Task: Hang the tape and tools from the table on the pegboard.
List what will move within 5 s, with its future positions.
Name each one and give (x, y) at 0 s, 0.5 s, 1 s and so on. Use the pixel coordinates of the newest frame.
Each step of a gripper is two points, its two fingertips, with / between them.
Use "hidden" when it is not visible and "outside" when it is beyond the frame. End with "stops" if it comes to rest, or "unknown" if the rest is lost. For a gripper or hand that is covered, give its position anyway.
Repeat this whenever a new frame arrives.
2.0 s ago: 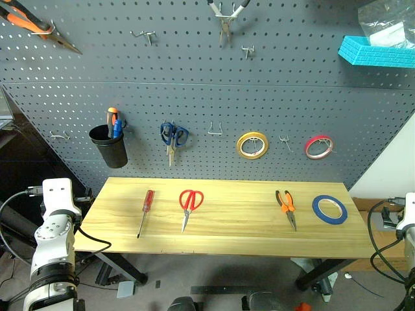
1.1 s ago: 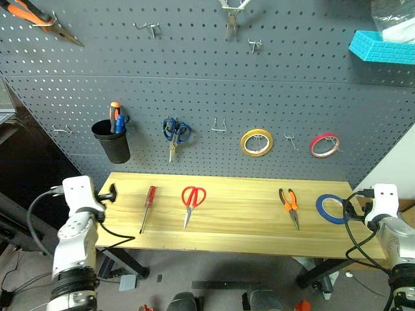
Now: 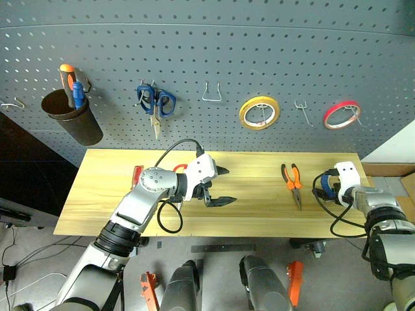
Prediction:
blue tape roll: (338, 185) (333, 184) (351, 179) (314, 133) (320, 120) (297, 121) (296, 119) (294, 117) stops
orange and black pliers: (293, 185) (294, 185) (296, 183) (292, 181) (294, 181) (292, 181) (292, 181) (291, 181) (281, 176) (257, 166) (238, 125)
left gripper: (230, 172)/(237, 199) (236, 174)/(244, 202) (241, 166)/(249, 196) (239, 144)/(252, 175) (238, 134)/(252, 165) (222, 137)/(236, 165) (221, 143)/(232, 171) (219, 149)/(228, 177) (211, 149)/(221, 175) (189, 144)/(207, 166) (169, 136)/(190, 157)
right gripper: (315, 192)/(341, 190) (318, 184)/(329, 181) (335, 194)/(343, 189) (296, 152)/(303, 148) (298, 136)/(307, 132) (281, 178)/(315, 175) (283, 177)/(309, 175) (284, 176)/(302, 176) (276, 173)/(286, 172) (248, 165)/(259, 163) (226, 124)/(240, 123)

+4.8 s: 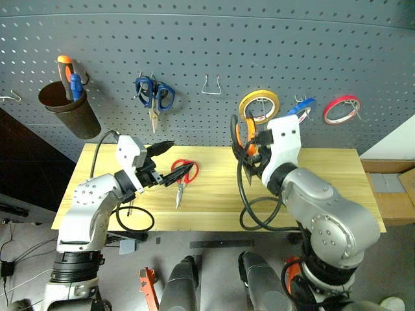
blue tape roll: (296, 115) (296, 117) (295, 121) (294, 125) (295, 126) (296, 126) (296, 127) stops
orange and black pliers: (246, 148) (227, 90) (217, 49) (217, 52) (217, 72) (216, 88) (216, 94) stops
left gripper: (174, 143)/(195, 163) (160, 127)/(183, 148) (159, 117)/(184, 139) (164, 115)/(189, 138) (167, 114)/(191, 138) (167, 115)/(192, 139) (164, 130)/(190, 150) (156, 166)/(184, 176) (155, 195)/(182, 196) (175, 194)/(188, 194) (178, 192)/(183, 193)
right gripper: (235, 148)/(248, 146) (214, 89)/(228, 88) (201, 49)/(217, 48) (203, 54)/(218, 54) (207, 78)/(221, 77) (203, 92)/(227, 90) (200, 116)/(232, 108) (201, 163)/(227, 147) (202, 203)/(223, 180) (202, 207)/(221, 183) (206, 201)/(226, 178)

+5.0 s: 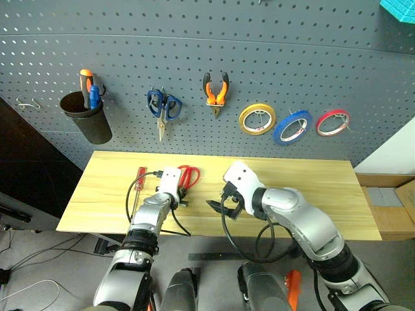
blue tape roll: (292, 128) (294, 127) (296, 126) (296, 125) (299, 125) (300, 123) (300, 120) (303, 121) (303, 121) (304, 121) (307, 122)
orange and black pliers: (216, 94) (217, 93) (217, 91) (216, 91) (217, 91) (218, 87) (219, 82) (220, 82) (221, 82) stops
red-handled scissors: (184, 185) (164, 155) (145, 126) (156, 118) (160, 121) (158, 115) (156, 106) (158, 106) (161, 105) stops
red-handled screwdriver: (137, 190) (138, 190) (138, 190) (138, 190) (138, 189) (137, 187) (136, 185) (130, 174) (124, 161) (96, 103) (56, 30)
left gripper: (178, 192)/(183, 193) (156, 162)/(165, 166) (134, 132)/(147, 138) (145, 124)/(157, 131) (151, 134)/(168, 144) (139, 154)/(160, 161) (123, 178)/(148, 178) (122, 165)/(141, 165) (118, 152)/(130, 151) (88, 94)/(104, 94) (41, 19)/(63, 19)
right gripper: (206, 201)/(226, 178) (215, 195)/(230, 166) (224, 189)/(235, 154) (223, 185)/(234, 149) (218, 181)/(230, 144) (198, 183)/(213, 150) (174, 187)/(194, 159) (171, 179)/(190, 149) (170, 167)/(189, 134) (165, 149)/(184, 112) (163, 128)/(185, 90)

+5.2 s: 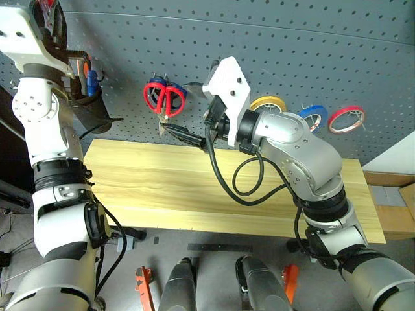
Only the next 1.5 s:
blue tape roll: (307, 122) (300, 120) (297, 125) (290, 128)
orange and black pliers: (224, 84) (215, 85) (215, 89) (213, 95)
red-handled scissors: (164, 106) (154, 108) (158, 110) (158, 115)
red-handled screwdriver: (53, 18) (49, 38) (70, 92) (79, 98)
left gripper: (35, 1)/(57, 0) (35, 25)/(55, 25) (10, 40)/(64, 40) (77, 70)/(124, 81)
right gripper: (160, 124)/(184, 85) (160, 124)/(182, 86) (160, 124)/(182, 86) (199, 156)/(215, 119)

